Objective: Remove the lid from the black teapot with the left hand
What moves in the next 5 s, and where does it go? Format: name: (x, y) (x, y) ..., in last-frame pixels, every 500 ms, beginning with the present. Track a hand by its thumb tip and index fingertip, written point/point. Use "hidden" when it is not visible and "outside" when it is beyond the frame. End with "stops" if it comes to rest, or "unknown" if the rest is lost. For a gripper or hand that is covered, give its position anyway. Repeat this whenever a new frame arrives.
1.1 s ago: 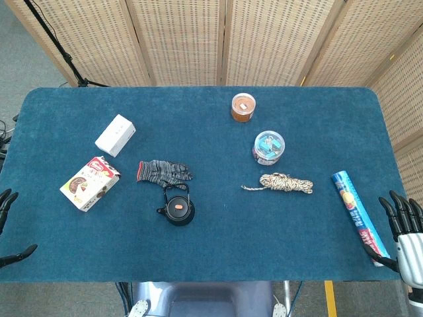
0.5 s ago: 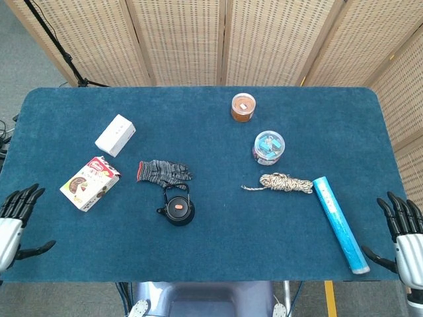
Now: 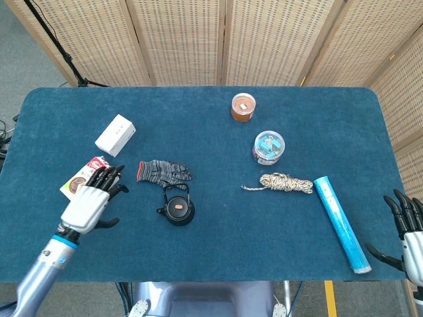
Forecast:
black teapot lid with orange knob: (178, 207) (178, 207) (178, 207) (178, 207) (178, 207) (178, 207) (179, 208) (179, 207) (173, 202) (149, 197) (138, 207)
left robot hand: (119, 219)/(128, 192) (166, 216)/(174, 198) (172, 211)/(178, 199) (174, 211)/(181, 201) (175, 211)/(181, 202) (174, 211)/(179, 202) (175, 211)/(179, 202) (176, 210)/(180, 203) (169, 205)/(172, 197) (146, 201)/(148, 192) (135, 211)/(137, 195)

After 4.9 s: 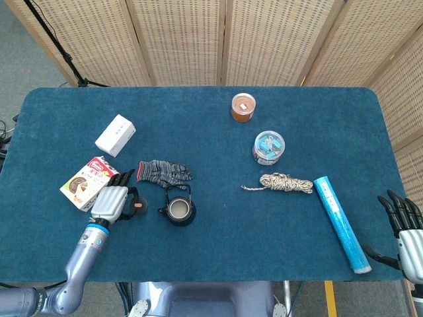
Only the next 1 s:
left robot hand: (135, 209)/(137, 201) (132, 220)/(135, 174) (83, 210)/(75, 160)

